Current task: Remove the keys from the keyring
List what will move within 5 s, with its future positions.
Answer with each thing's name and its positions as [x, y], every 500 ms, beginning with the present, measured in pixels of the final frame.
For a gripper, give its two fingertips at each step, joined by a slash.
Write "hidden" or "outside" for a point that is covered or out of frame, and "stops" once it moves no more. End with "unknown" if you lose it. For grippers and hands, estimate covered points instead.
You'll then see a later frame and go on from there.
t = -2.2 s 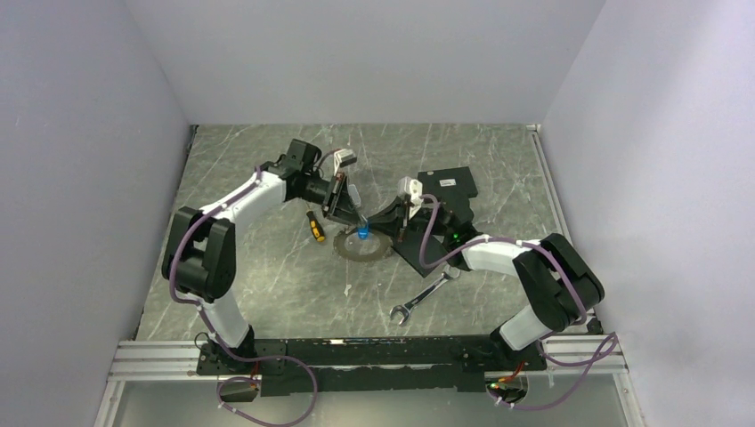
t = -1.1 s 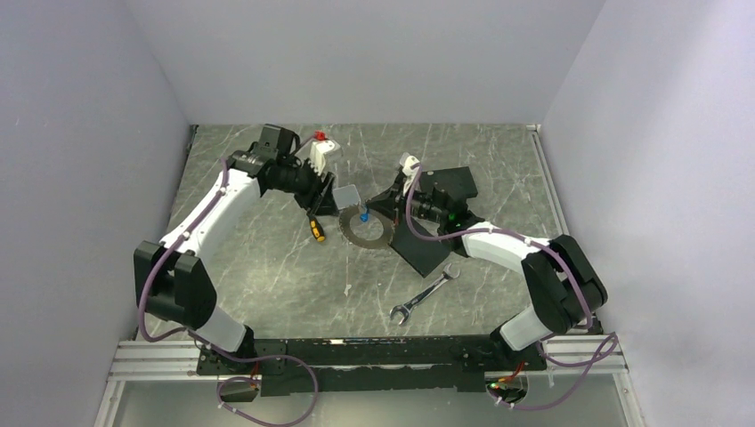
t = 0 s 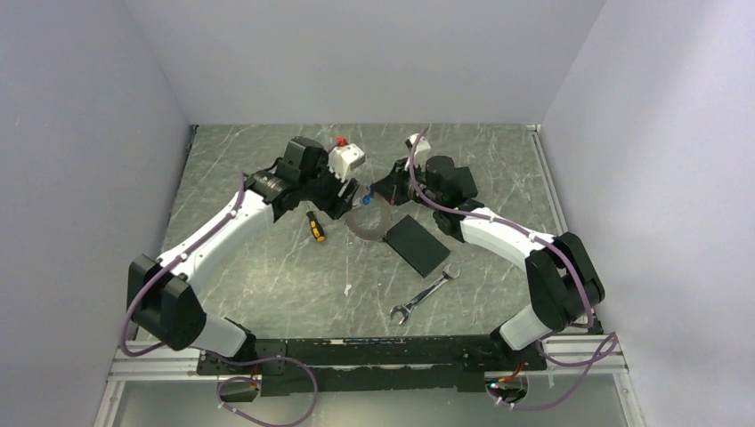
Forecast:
robot's left gripper: [335, 191]/[351, 207] [364, 190]/[379, 211] [367, 180]/[379, 197] [369, 182]/[376, 193] [366, 188]/[366, 188] [366, 188]/[366, 188] [366, 189]/[367, 192] [366, 192]/[366, 192] [362, 196]/[362, 196] stops

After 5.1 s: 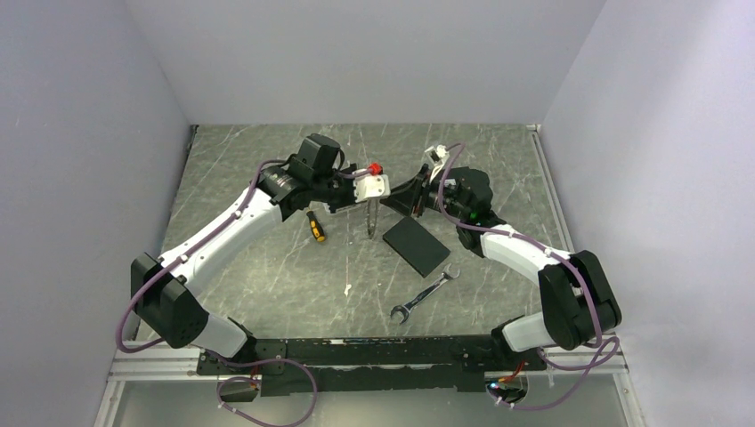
large flat metal keyring: [372, 217] [367, 225] [368, 225] [375, 223] [371, 225] [366, 227] [378, 231] [360, 217] [359, 220] stops
blue-headed key: hidden hidden hidden [373, 203] [367, 207] [361, 212] [366, 212] [353, 211] [353, 209] [357, 206] [359, 207]
robot's left gripper: [361, 196]/[361, 196] [362, 201]/[362, 201] [367, 203]/[367, 203] [368, 205]/[368, 205] [366, 208]/[366, 208] [365, 212]/[365, 212] [369, 214]/[369, 214] [360, 211]/[360, 211] [359, 211]/[359, 211] [362, 205]/[362, 205] [367, 206]/[367, 206]
robot's right gripper: [381, 198]/[386, 192] [380, 206]/[383, 199] [381, 211]/[383, 203] [378, 211]/[380, 202] [384, 203]/[387, 191] [388, 207]/[391, 200] [385, 205]/[388, 198] [382, 207]/[384, 200] [382, 210]/[384, 204] [381, 219]/[386, 207] [397, 204]/[402, 191]

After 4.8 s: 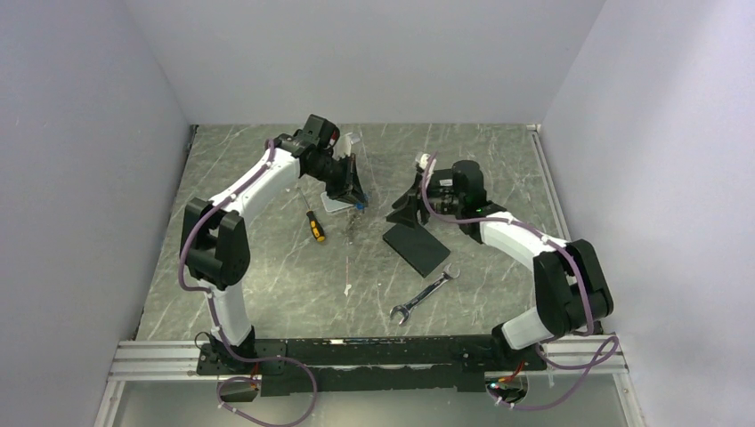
large flat metal keyring: [355, 223] [355, 223] [356, 225] [352, 243] [352, 262] [358, 265] [360, 268] stops
blue-headed key: [361, 205] [356, 211] [341, 217] hidden hidden [350, 245] [351, 247] [352, 248] [351, 249] [350, 251] [349, 255]
robot's left gripper: [367, 205]/[367, 205] [361, 212]/[361, 212] [345, 219]/[345, 219] [345, 231]/[345, 231] [344, 239]/[344, 239] [349, 240]/[349, 240] [352, 243]/[352, 243] [355, 240]/[355, 240] [353, 242]/[353, 242] [352, 244]/[352, 244] [350, 256]/[350, 256]
robot's right gripper: [387, 217]/[393, 205] [395, 203]/[399, 190] [395, 200]/[398, 189] [392, 206]/[394, 196] [374, 232]/[374, 220] [365, 243]/[363, 229] [358, 251]/[354, 236] [355, 255]/[352, 245] [361, 265]/[357, 253] [364, 258]/[361, 248] [367, 272]/[363, 264]

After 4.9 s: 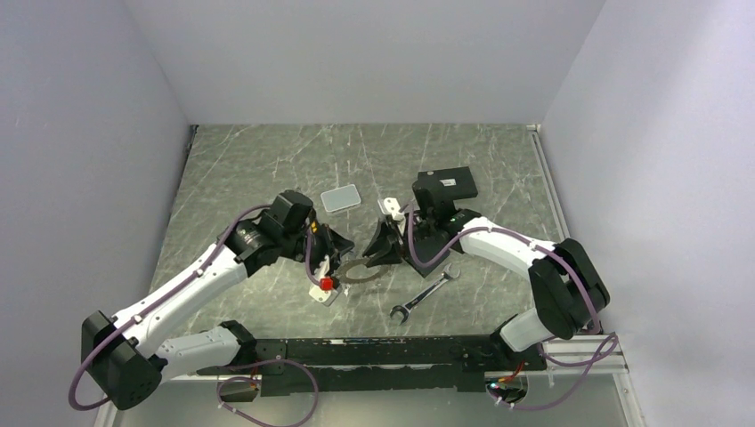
large flat metal keyring: [362, 270] [358, 278] [357, 286] [357, 290] [359, 290] [357, 291] [353, 290] [349, 291] [351, 289] [353, 286] [356, 284]
blue-headed key: [349, 252] [346, 264] [341, 275] [340, 280] [340, 281] [338, 282] [335, 282] [335, 281] [338, 276] [340, 272] [343, 272]
robot's left gripper: [352, 247]/[352, 247] [342, 275]/[342, 275] [341, 277]/[341, 277] [341, 277]/[341, 277] [340, 278]/[340, 278] [339, 279]/[339, 279] [334, 279]/[334, 279] [334, 278]/[334, 278] [337, 273]/[337, 273] [341, 271]/[341, 271] [346, 269]/[346, 269]
robot's right gripper: [366, 265]/[362, 257] [367, 294]/[363, 285] [356, 278]/[352, 269] [349, 286]/[344, 275] [346, 291]/[342, 282] [343, 285]/[343, 285] [341, 278]/[341, 278] [346, 273]/[346, 273] [349, 266]/[349, 266] [349, 260]/[349, 260] [350, 257]/[350, 257]

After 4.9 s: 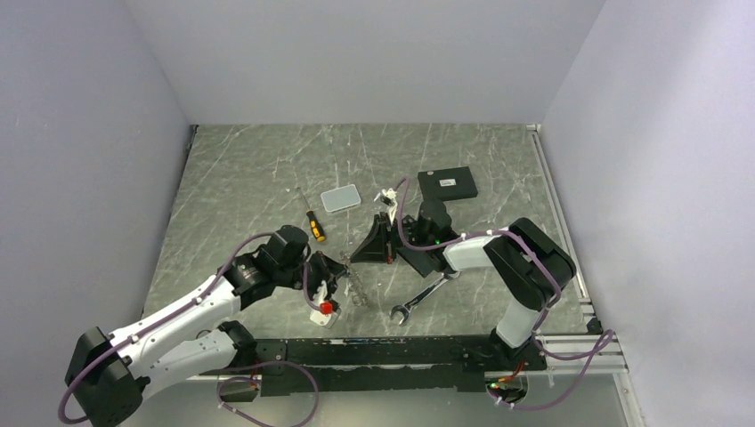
robot's right gripper: [350, 258]/[350, 257] [352, 257]/[352, 257] [357, 264]/[356, 263] [360, 273]/[358, 266] [361, 270]/[357, 259] [363, 279]/[358, 268] [359, 276]/[355, 265] [358, 276]/[354, 265] [357, 282]/[352, 271] [362, 287]/[357, 278] [362, 297]/[357, 287]

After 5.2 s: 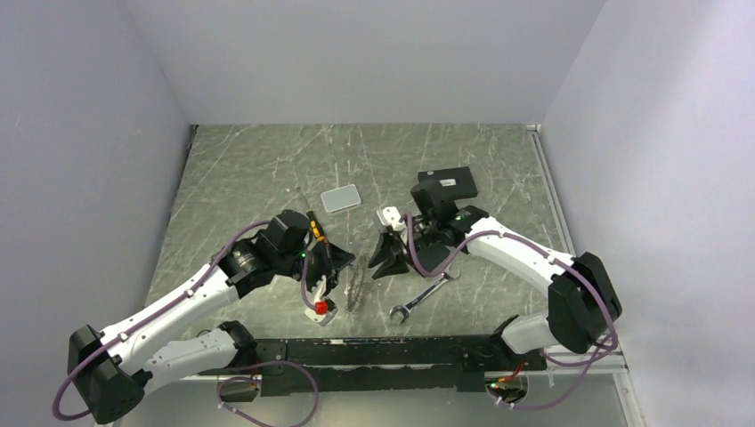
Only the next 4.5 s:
robot's right gripper: [372, 277]/[368, 268] [374, 262]/[366, 239] [369, 284]/[358, 265] [373, 304]/[361, 285] [374, 294]/[363, 269] [384, 256]/[378, 232] [368, 278]/[362, 254] [367, 278]/[359, 257] [366, 280]/[360, 264] [363, 292]/[358, 280]

